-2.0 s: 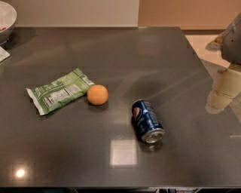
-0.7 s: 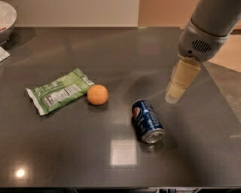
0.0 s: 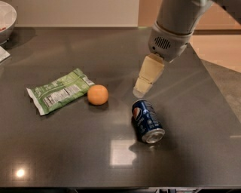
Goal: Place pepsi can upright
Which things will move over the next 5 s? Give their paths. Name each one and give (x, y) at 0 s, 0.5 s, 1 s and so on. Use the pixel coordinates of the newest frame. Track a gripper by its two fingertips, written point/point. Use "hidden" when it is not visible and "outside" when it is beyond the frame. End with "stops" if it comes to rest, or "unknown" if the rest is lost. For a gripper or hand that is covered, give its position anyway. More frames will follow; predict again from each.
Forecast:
blue pepsi can: (148, 121) (148, 121) (148, 121) (148, 121) (148, 121) (148, 121) (148, 121) (148, 121) (148, 119) (149, 116) (151, 106)
robot gripper: (138, 95)/(163, 54) (124, 99)/(162, 64) (117, 104)/(163, 71) (115, 108)/(164, 77) (117, 111)/(168, 85) (116, 115)/(170, 94) (112, 120)/(168, 103) (118, 124)/(166, 109) (125, 121)/(163, 109) (134, 116)/(160, 106) (138, 106)/(159, 97)

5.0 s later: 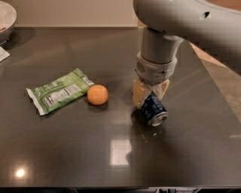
blue pepsi can: (151, 106) (150, 92) (150, 78) (152, 71) (152, 66) (152, 65) (150, 68) (149, 69) (148, 70) (147, 75) (146, 80)
robot gripper: (138, 106)/(159, 97) (139, 93)/(158, 83) (139, 81)/(155, 71) (141, 73)/(155, 62) (143, 69)/(155, 56) (145, 69)/(155, 54) (145, 73)/(154, 57) (144, 74)/(153, 58) (144, 76)/(153, 60) (143, 81)/(152, 65) (142, 85)/(152, 70)

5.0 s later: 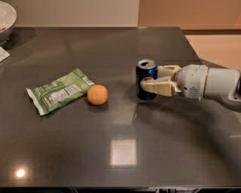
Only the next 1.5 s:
blue pepsi can: (146, 80) (146, 84) (146, 87) (146, 86)
robot gripper: (142, 85)/(152, 70) (142, 89)/(152, 75) (142, 92)/(152, 78) (142, 92)/(152, 77)

